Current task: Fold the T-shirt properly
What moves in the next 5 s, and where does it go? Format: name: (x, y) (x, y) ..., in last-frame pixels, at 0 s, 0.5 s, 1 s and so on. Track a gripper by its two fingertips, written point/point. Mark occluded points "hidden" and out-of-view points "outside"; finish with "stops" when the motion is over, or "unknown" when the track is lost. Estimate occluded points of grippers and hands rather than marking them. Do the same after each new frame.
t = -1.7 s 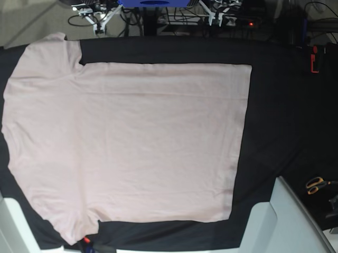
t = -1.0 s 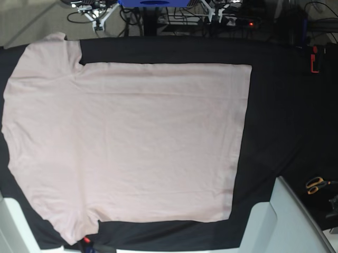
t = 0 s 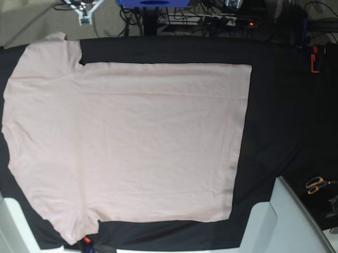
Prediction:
robot's left gripper: outside (236, 7)/(236, 7) (261, 64)/(258, 64) (291, 76)/(289, 76) (289, 75)/(287, 75) (287, 73)/(285, 73) (269, 71)/(265, 72) (258, 65)/(242, 66) (252, 72)/(236, 75) (247, 75)/(234, 78) (236, 75)/(236, 75)
robot's right gripper: (93, 1)/(93, 1) (53, 22)/(53, 22) (42, 71)/(21, 72) (31, 82)/(17, 74) (29, 73)/(16, 64) (32, 70)/(22, 63) (30, 62)/(30, 62) (30, 61)/(30, 61) (29, 60)/(29, 60) (29, 60)/(29, 60) (34, 65)/(34, 65)

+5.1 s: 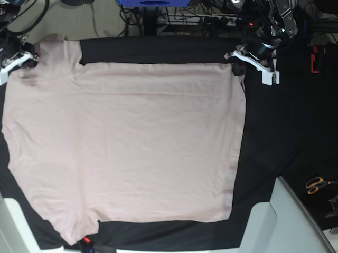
pale pink T-shirt: (120, 138) (119, 139) (118, 149) (116, 159) (116, 164) (117, 167) (118, 168) (118, 168) (117, 170) stops
robot's left gripper: (237, 74)/(236, 74) (235, 90)/(235, 90) (237, 114)/(236, 114) (247, 139)/(246, 139) (227, 149)/(227, 150) (224, 157)/(223, 157) (221, 162)/(220, 162) (225, 164)/(224, 164) (229, 171)/(228, 172) (233, 169)/(232, 169) (233, 167)/(232, 167)
robot's right gripper: (34, 67)/(34, 67) (21, 86)/(20, 86) (9, 107)/(9, 107) (22, 120)/(22, 120) (19, 136)/(19, 136) (28, 150)/(28, 150) (33, 164)/(33, 164) (34, 165)/(34, 165) (27, 170)/(27, 170) (27, 170)/(27, 170) (22, 169)/(13, 164)

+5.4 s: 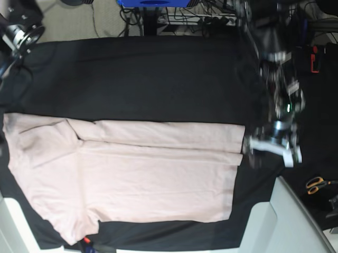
pale pink T-shirt: (117, 172) (117, 172) (117, 172) (117, 172) (117, 172) (120, 166) (121, 152) (123, 135) (128, 121) (130, 118) (130, 118)
robot's left gripper: (272, 159)/(254, 167) (262, 116)/(242, 118) (255, 113)/(237, 119) (245, 127)/(231, 136) (230, 134)/(226, 137) (232, 126)/(232, 126) (237, 101)/(236, 102) (242, 85)/(242, 85) (253, 72)/(252, 72) (252, 68)/(251, 68) (262, 62)/(255, 66)
robot's right gripper: outside (6, 129)/(5, 111) (16, 126)/(16, 125) (16, 124)/(16, 123) (16, 124)/(16, 123) (16, 123)/(16, 123) (11, 110)/(10, 109) (14, 90)/(14, 90) (16, 78)/(15, 77) (16, 75)/(16, 74) (19, 78)/(15, 68)

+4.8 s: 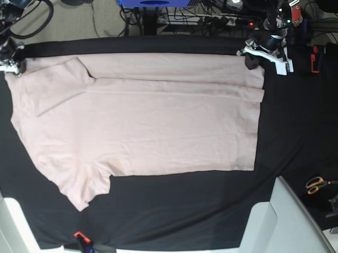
robot's left gripper: (253, 67)/(251, 68) (288, 53)/(275, 62) (303, 116)/(286, 122) (287, 126)/(267, 126) (286, 125)/(266, 125) (285, 120)/(265, 120) stops
robot's right gripper: (18, 74)/(17, 72) (6, 74)/outside outside (18, 144)/(6, 136) (26, 147)/(14, 140) (22, 144)/(22, 143) (25, 146)/(25, 146) (14, 143)/(14, 142) (25, 117)/(24, 116) (25, 149)/(15, 139) (43, 142)/(32, 133)

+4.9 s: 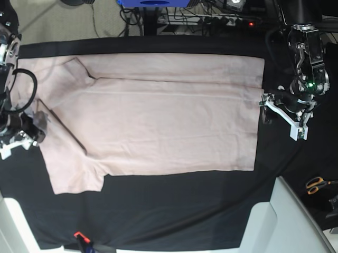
robot's left gripper: (285, 121)/(265, 122) (285, 122)/(265, 122) (285, 122)/(265, 123) (285, 122)/(265, 123) (285, 123)/(265, 123) (276, 146)/(259, 153) (262, 157)/(238, 165) (243, 162)/(231, 165) (238, 163)/(238, 163) (243, 171)/(242, 171) (241, 165)/(241, 165)
robot's right gripper: (40, 140)/(30, 130) (47, 142)/(41, 136) (42, 141)/(37, 137) (39, 144)/(34, 139) (38, 145)/(37, 144) (36, 152)/(36, 151) (34, 152)/(34, 151) (34, 151)/(34, 151) (32, 160)/(31, 160) (34, 172)/(33, 172) (32, 165)/(31, 165)

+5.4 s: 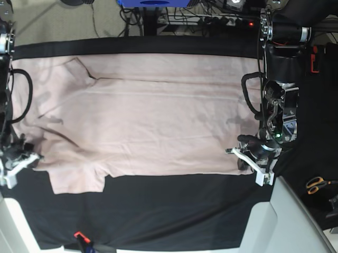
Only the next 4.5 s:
pale pink T-shirt: (133, 117) (133, 117) (132, 116) (130, 110) (129, 105) (130, 102) (129, 98) (128, 95) stops
robot's left gripper: (241, 168)/(241, 168) (241, 169)/(241, 169) (237, 156)/(237, 156) (240, 132)/(239, 132) (247, 133)/(246, 133) (249, 137)/(248, 136) (252, 126)/(251, 126) (252, 113)/(251, 113) (250, 111)/(249, 111) (250, 110)/(250, 110)
robot's right gripper: (34, 169)/(34, 168) (44, 171)/(43, 171) (35, 159)/(35, 159) (39, 138)/(38, 138) (30, 139)/(29, 138) (21, 138)/(20, 138) (23, 132)/(23, 132) (29, 115)/(28, 115) (34, 155)/(20, 151) (59, 156)/(41, 153)

